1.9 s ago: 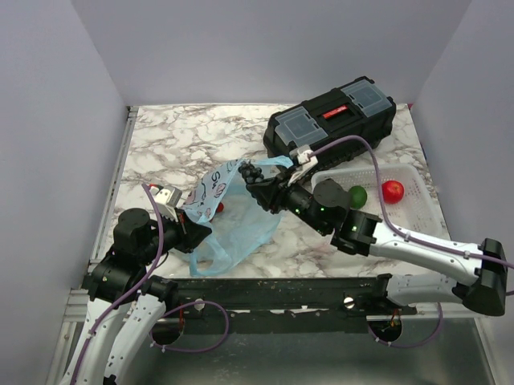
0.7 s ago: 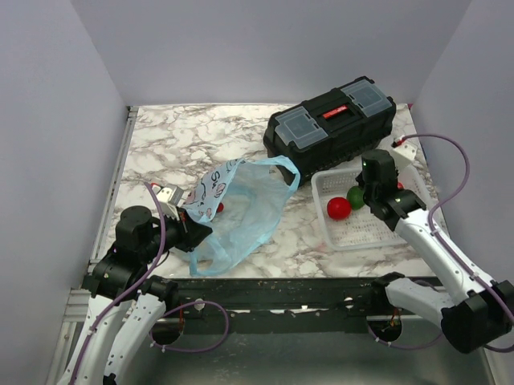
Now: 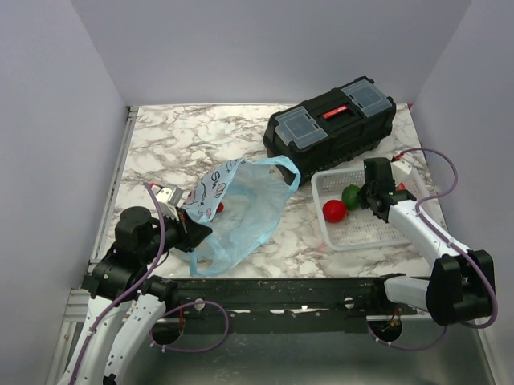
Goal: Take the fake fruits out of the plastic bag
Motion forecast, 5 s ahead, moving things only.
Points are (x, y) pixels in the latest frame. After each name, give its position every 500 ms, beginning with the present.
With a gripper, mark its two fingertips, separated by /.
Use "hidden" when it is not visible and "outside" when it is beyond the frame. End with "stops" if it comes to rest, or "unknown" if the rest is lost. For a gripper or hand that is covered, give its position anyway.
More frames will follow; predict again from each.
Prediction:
robot's left gripper: (211, 228)/(211, 228) (211, 228)/(211, 228) (211, 228)/(211, 228) (211, 228)/(211, 228) (211, 228)/(211, 228) (211, 228)/(212, 228) (224, 221)/(224, 221) (215, 234)/(215, 234) (209, 232)/(209, 232) stops
robot's right gripper: (366, 191)/(371, 195) (363, 183)/(377, 194) (355, 170)/(373, 180) (325, 156)/(339, 156) (244, 199)/(254, 181) (226, 229)/(237, 217) (219, 229)/(232, 216) (214, 239)/(230, 222) (198, 243)/(206, 229) (189, 251)/(199, 234) (192, 246)/(200, 235)

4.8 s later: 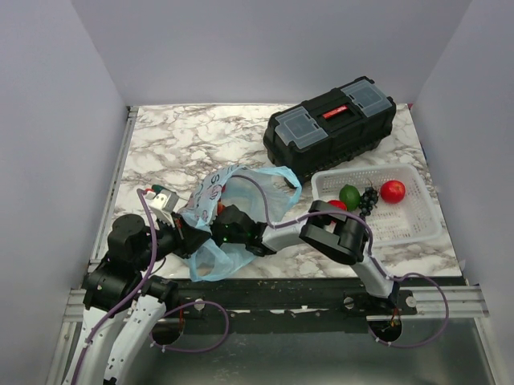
yellow-orange mango: hidden hidden (219, 227) (234, 215) (248, 207) (284, 187) (336, 171) (366, 181) (375, 206) stops
cluster of small red fruits on a stem: (212, 208) (214, 207) (217, 206) (222, 210) stops
robot's left gripper: (210, 233)/(210, 233) (208, 231)/(208, 231) (202, 227)/(202, 227) stops
robot's right gripper: (188, 252)/(199, 235) (200, 244)/(209, 234) (222, 238)/(232, 229) (233, 226)/(244, 216) (245, 219)/(256, 209) (271, 199)/(285, 191) (341, 170)/(358, 174) (371, 186)/(383, 197) (377, 207)/(387, 220) (371, 211)/(379, 224) (371, 209)/(380, 221)

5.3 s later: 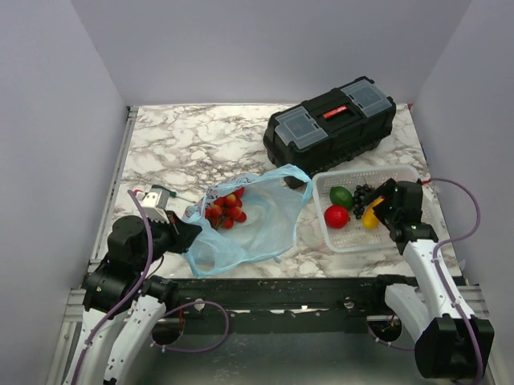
light blue plastic bag: (246, 221) (246, 221) (245, 221) (243, 227) (242, 233) (242, 235) (240, 233) (240, 230) (242, 229) stops
yellow-orange mango: (373, 213) (388, 222) hidden (389, 219) stops
cluster of small red fruits on a stem: (226, 211) (225, 211) (225, 211) (223, 213) (220, 216) (220, 216) (222, 214) (224, 214) (232, 221) (238, 225) (233, 209)
red strawberry-like fruit: (235, 191) (235, 191) (235, 191) hidden hidden hidden hidden hidden (236, 192) (245, 197) (261, 210)
robot's left gripper: (200, 226)/(201, 226) (200, 227)/(200, 227) (200, 227)/(200, 227) (201, 228)/(202, 228) (199, 249)/(200, 249) (201, 250)/(201, 250) (202, 242)/(203, 242) stops
robot's right gripper: (368, 196)/(385, 215) (346, 163)/(365, 174) (287, 160)/(305, 151) (228, 221)/(239, 208) (228, 254)/(236, 245) (228, 221)/(251, 212) (217, 210)/(241, 204) (222, 214)/(230, 211) (230, 209)/(238, 206) (235, 210)/(242, 205) (234, 186)/(241, 181)

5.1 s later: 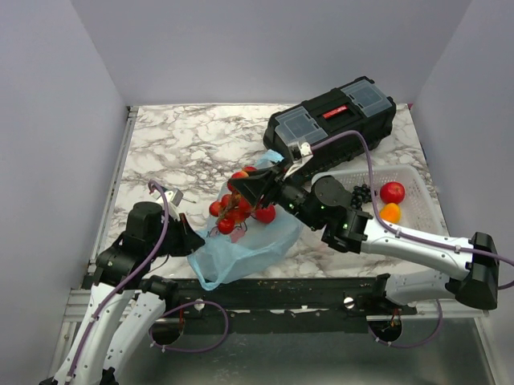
light blue plastic bag: (246, 227) (248, 238) (249, 243) (250, 248) (251, 249) (251, 249) (251, 249) (251, 249) (251, 249) (250, 252) (245, 241)
cluster of small red fruits on a stem: (232, 205) (233, 195) (276, 186) (334, 183) (350, 197) (354, 212) (359, 218) stops
robot's right gripper: (230, 180)/(237, 175) (228, 168)/(235, 162) (289, 135)/(297, 130) (355, 142)/(367, 144) (366, 174)/(377, 179) (366, 193)/(374, 200) (366, 183)/(384, 199) (331, 166)/(354, 172) (254, 177)/(276, 165) (231, 224)/(240, 211) (246, 230)/(255, 220)

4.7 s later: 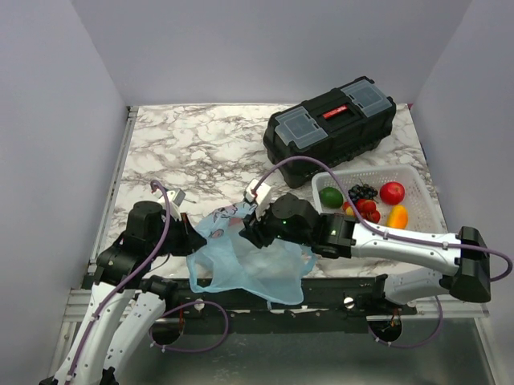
light blue plastic bag: (250, 253) (241, 232) (240, 231) (240, 230) (248, 234) (242, 236) (235, 238) (231, 238) (234, 237) (234, 235) (232, 216)
red strawberry-like fruit: hidden hidden hidden (239, 233) (243, 221) (240, 219) hidden hidden hidden (239, 224) (245, 214)
robot's left gripper: (206, 240)/(206, 240) (206, 240)/(206, 240) (211, 238)/(211, 238) (211, 220)/(211, 220) (215, 244)/(215, 244) (209, 250)/(210, 250) (210, 250)/(211, 250) (211, 250)/(211, 250) (211, 250)/(211, 250) (210, 249)/(210, 249) (207, 220)/(208, 220)
robot's right gripper: (240, 233)/(246, 223) (251, 224)/(262, 216) (251, 222)/(274, 213) (247, 221)/(272, 213) (255, 221)/(281, 215) (230, 216)/(255, 206) (226, 222)/(249, 211) (226, 220)/(238, 213) (229, 221)/(242, 214) (238, 229)/(249, 221) (239, 226)/(249, 216)

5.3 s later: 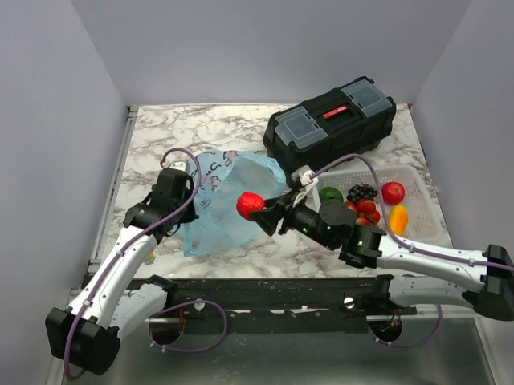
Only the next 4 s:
red strawberry-like fruit: (250, 206) (304, 181) (340, 179) (350, 187) (351, 193) stops
robot's left gripper: (193, 211)/(193, 210) (185, 204)/(186, 204) (177, 203)/(200, 200) (173, 197)/(202, 196) (169, 195)/(199, 195) (160, 192)/(189, 190) (126, 182)/(158, 182) (118, 186)/(151, 186) unknown
robot's right gripper: (251, 211)/(262, 202) (302, 186)/(317, 184) (337, 179)/(351, 184) (353, 185)/(365, 194) (347, 189)/(363, 200) (348, 176)/(372, 189) (384, 164)/(411, 172) (402, 168)/(430, 179) unknown

